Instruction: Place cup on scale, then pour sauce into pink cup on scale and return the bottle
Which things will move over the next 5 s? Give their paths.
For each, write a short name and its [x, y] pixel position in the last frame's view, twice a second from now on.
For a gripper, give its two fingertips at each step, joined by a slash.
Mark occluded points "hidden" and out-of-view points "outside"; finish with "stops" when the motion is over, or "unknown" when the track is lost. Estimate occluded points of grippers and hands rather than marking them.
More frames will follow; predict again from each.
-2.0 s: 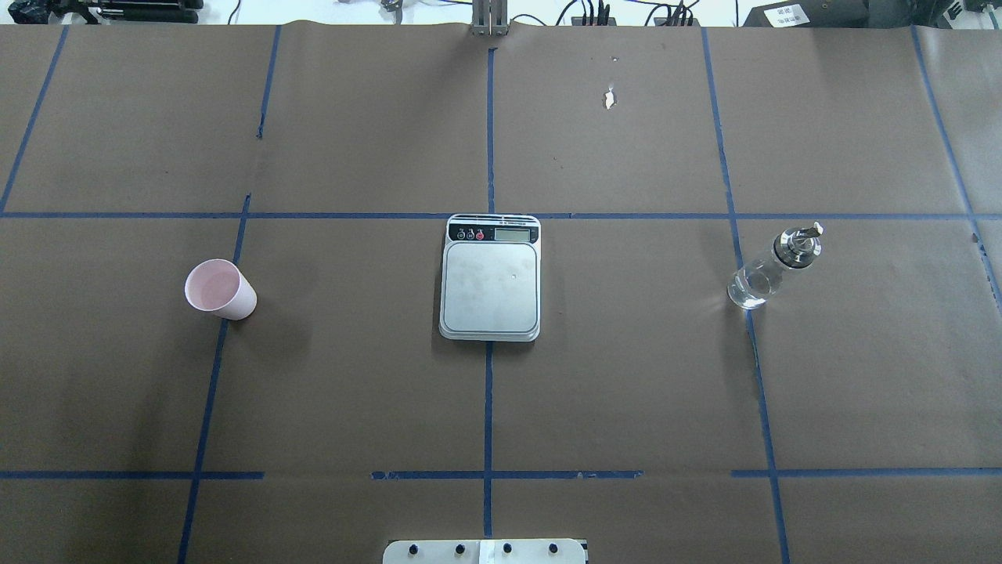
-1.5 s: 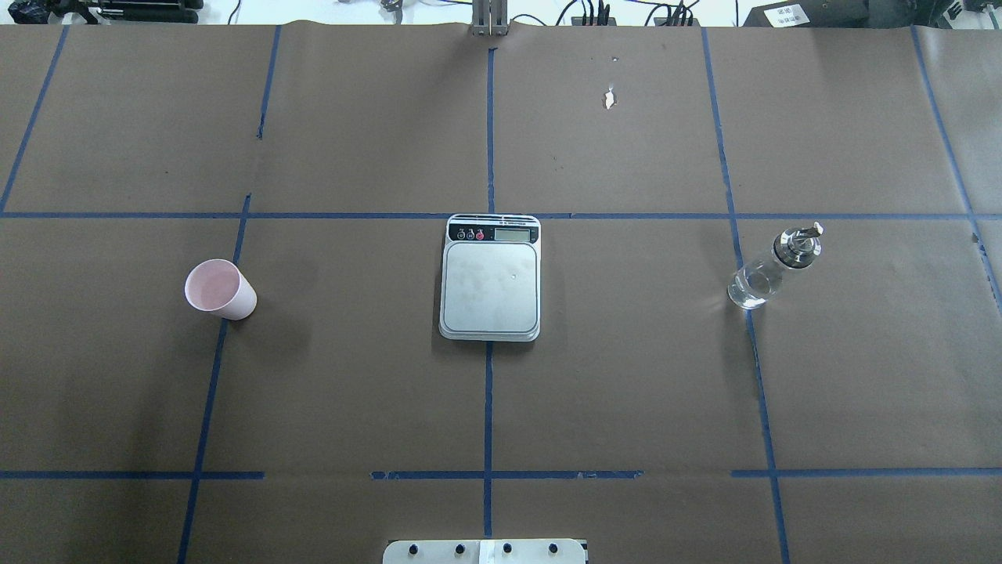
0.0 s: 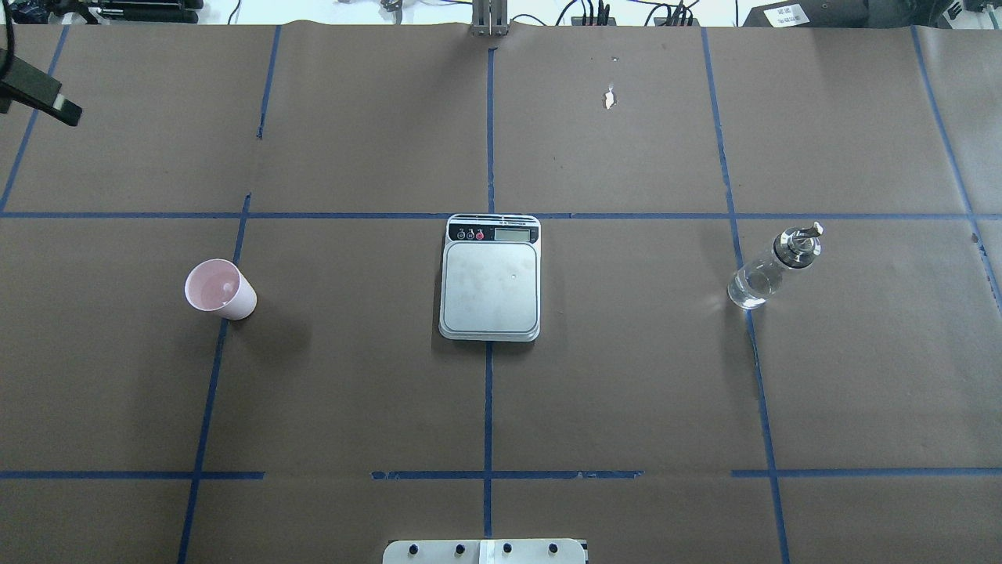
robot's left gripper: [16, 110]/[79, 121] [101, 185]/[168, 186] [106, 228]/[172, 226] [140, 261]/[204, 254] [152, 278]/[215, 273] [160, 289]/[222, 284] [161, 289]/[222, 285] [168, 291]/[219, 287] [182, 291]/[213, 289] [199, 290]/[201, 290] [201, 286]/[203, 286]

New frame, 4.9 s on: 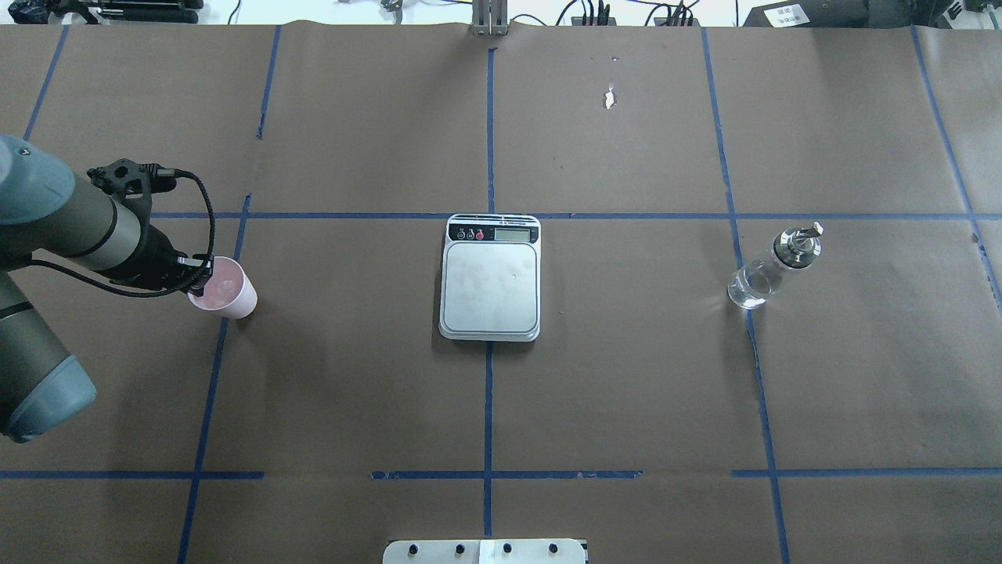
pink cup: [224, 287] [259, 262] [322, 234] [400, 214] [452, 222] [476, 236] [493, 248] [490, 254] [491, 265] stops
robot's left gripper: [199, 288]/[201, 287] [227, 266]/[229, 265] [290, 236]/[293, 236] [370, 218]/[372, 217] [435, 228]/[437, 227] [456, 250]/[458, 249] [468, 252]/[470, 251] [463, 260]/[465, 259] [465, 268]/[467, 268] [438, 277]/[478, 263] [391, 280]/[457, 264]
robot's right gripper: outside [1000, 147]/outside [952, 173]/outside [925, 185]/[999, 199] [902, 195]/[978, 207] [889, 208]/[965, 219] [881, 214]/[958, 224] [880, 213]/[956, 224] [879, 214]/[956, 225] [879, 214]/[955, 225] [851, 218]/[929, 237]

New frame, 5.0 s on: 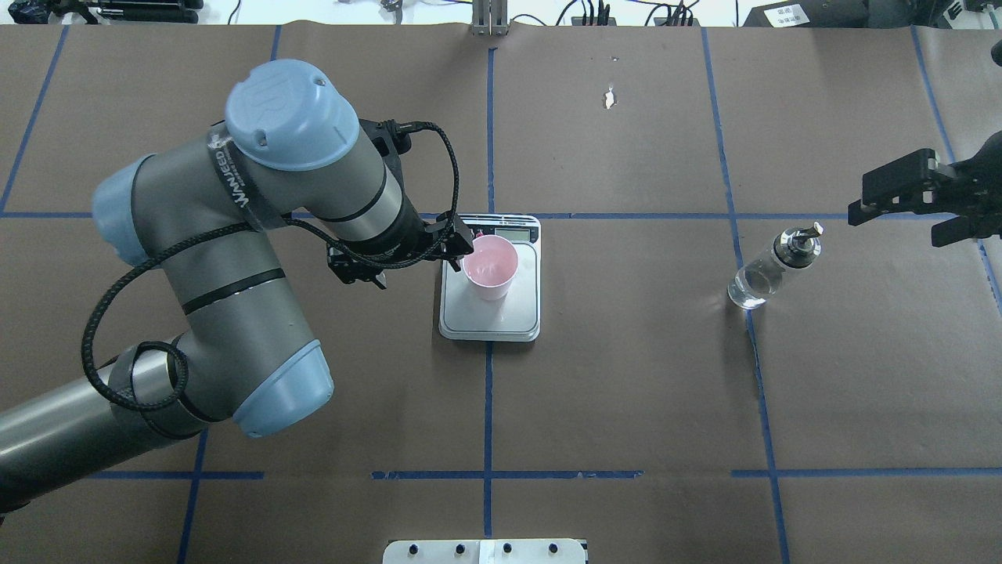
robot's left gripper: [390, 280]/[456, 264] [351, 252]/[420, 240] [289, 212]/[359, 208] [219, 190]/[288, 197] [196, 185]/[264, 195] [176, 181]/[245, 193] [136, 171]/[201, 194] [90, 152]/[154, 182] [85, 149]/[149, 179] stops
robot's right gripper: [851, 219]/[929, 238] [811, 261]/[895, 272] [834, 299]/[910, 303] [811, 305]/[881, 304] [786, 320]/[848, 315] [781, 326]/[843, 319] [783, 317]/[847, 310] [767, 313]/[829, 305] [746, 313]/[807, 302] stops

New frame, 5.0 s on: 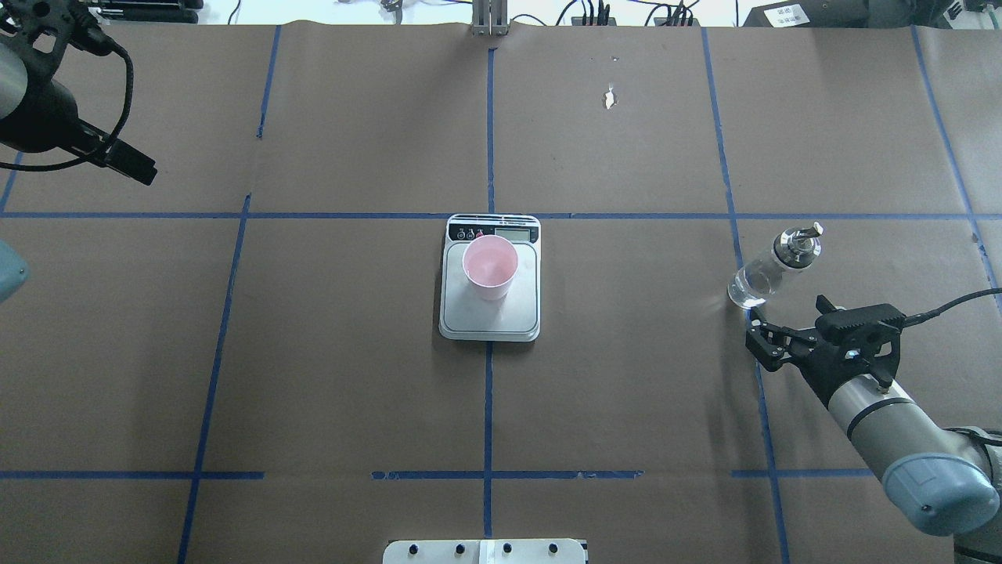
clear glass bottle with metal spout: [772, 269] [772, 269] [772, 269] [772, 269] [770, 267] [768, 264] [767, 260] [763, 254] [764, 235] [769, 205] [750, 176]
robot's left gripper: [84, 147]/[149, 176] [84, 147]/[149, 177] [84, 148]/[149, 177] [86, 147]/[151, 176] [87, 147]/[152, 176] [86, 146]/[152, 175] [86, 146]/[151, 175] [86, 145]/[152, 175] [84, 143]/[150, 172] [74, 133]/[139, 164] [63, 126]/[128, 159]
robot's right gripper: [753, 311]/[814, 300] [747, 299]/[807, 289] [736, 292]/[796, 283] [741, 282]/[802, 273] [736, 278]/[796, 269] [729, 271]/[788, 262] [720, 266]/[779, 257] [723, 261]/[777, 252] [732, 237]/[773, 228] [738, 208]/[781, 197] [712, 181]/[758, 168]

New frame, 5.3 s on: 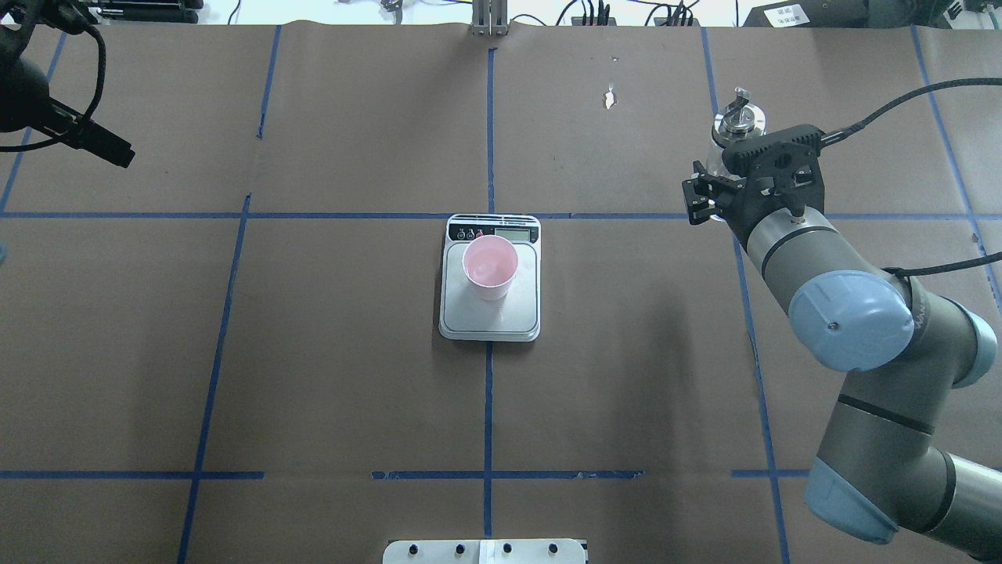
clear glass bottle with metal spout: [728, 158] [704, 167] [674, 181] [640, 187] [627, 196] [624, 204] [621, 212] [617, 217] [611, 213] [606, 210] [604, 207]
robot's left gripper: [60, 125]/[126, 158] [59, 125]/[125, 158] [53, 121]/[119, 154] outside/[51, 123] outside outside outside stops
robot's right gripper: [698, 168]/[746, 154] [690, 170]/[737, 150] [657, 183]/[698, 156] [627, 196]/[663, 167] [628, 198]/[660, 167] [632, 212]/[657, 183] [617, 215]/[634, 187] [619, 212]/[630, 184] [609, 208]/[615, 180] [607, 202]/[609, 175] [610, 198]/[610, 171]

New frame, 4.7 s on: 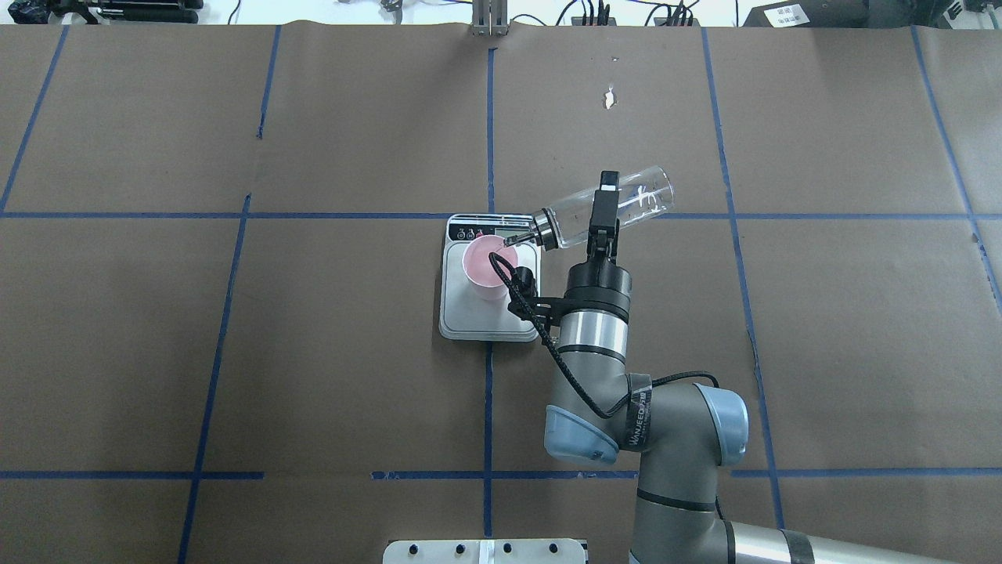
robot's right gripper: [608, 201]/[609, 173] [612, 197]/[610, 170] [614, 195]/[612, 169] [615, 194]/[613, 168] [616, 194]/[614, 168] [617, 193]/[615, 167] [615, 191]/[614, 165] [613, 190]/[613, 164] [610, 190]/[613, 164] [600, 193]/[611, 166] [580, 197]/[608, 169]

